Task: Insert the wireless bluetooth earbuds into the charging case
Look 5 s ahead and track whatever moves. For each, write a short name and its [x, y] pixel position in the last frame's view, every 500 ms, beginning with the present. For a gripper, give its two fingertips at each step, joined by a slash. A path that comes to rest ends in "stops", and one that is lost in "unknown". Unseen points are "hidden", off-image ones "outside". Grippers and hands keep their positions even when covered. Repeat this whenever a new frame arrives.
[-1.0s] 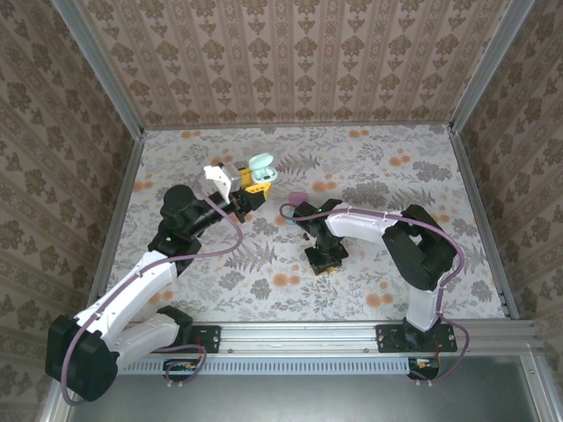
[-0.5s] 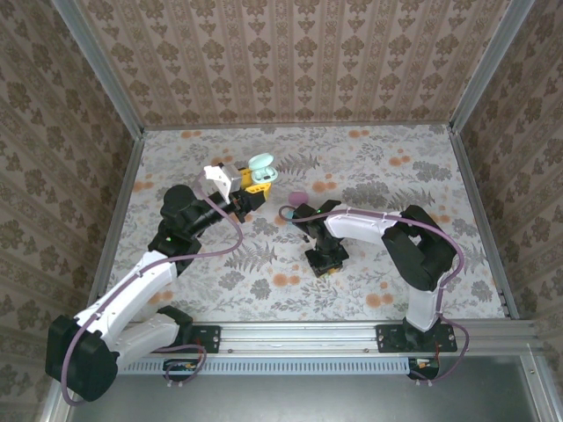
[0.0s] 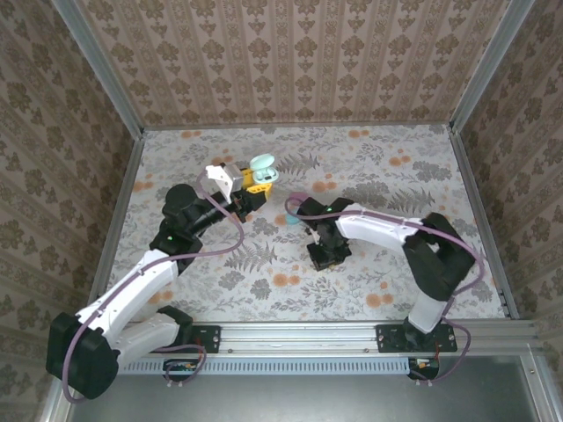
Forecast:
mint green charging case: [264, 170] [279, 176] [295, 183] stops
robot's left gripper: [262, 174]/[269, 183] [279, 183]/[284, 191] [293, 188]/[297, 197] [297, 191]/[301, 200] [298, 191]/[301, 200] [298, 192]/[301, 200] [297, 191]/[301, 200] [296, 190]/[300, 199] [298, 189]/[301, 199] [297, 186]/[301, 196] [296, 182]/[300, 192]
robot's right gripper: [322, 268]/[328, 266] [338, 221]/[344, 221] [334, 195]/[339, 196] [305, 185]/[309, 185] [295, 188]/[300, 188] [290, 186]/[295, 186] [290, 184]/[298, 184] [300, 173]/[309, 174] [300, 161]/[311, 164] [302, 179]/[312, 184] [296, 178]/[299, 185]

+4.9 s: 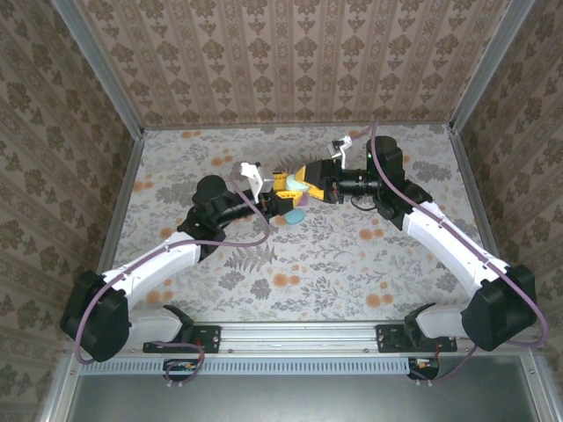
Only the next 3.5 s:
mint green charging case: [297, 184] [296, 185] [307, 196] [306, 219] [305, 242] stops
robot's left gripper: [296, 182]/[301, 192] [295, 183]/[301, 194] [289, 185]/[302, 210] [266, 189]/[285, 211] [254, 182]/[277, 201] [172, 187]/[205, 186] [169, 202]/[199, 201] [166, 204]/[197, 202]
robot's right gripper: [296, 177]/[301, 186] [299, 181]/[301, 186] [310, 192]/[313, 196] [308, 228]/[313, 232] [303, 235]/[315, 240] [366, 196]/[396, 201] [375, 201]/[404, 200] [375, 195]/[406, 194]

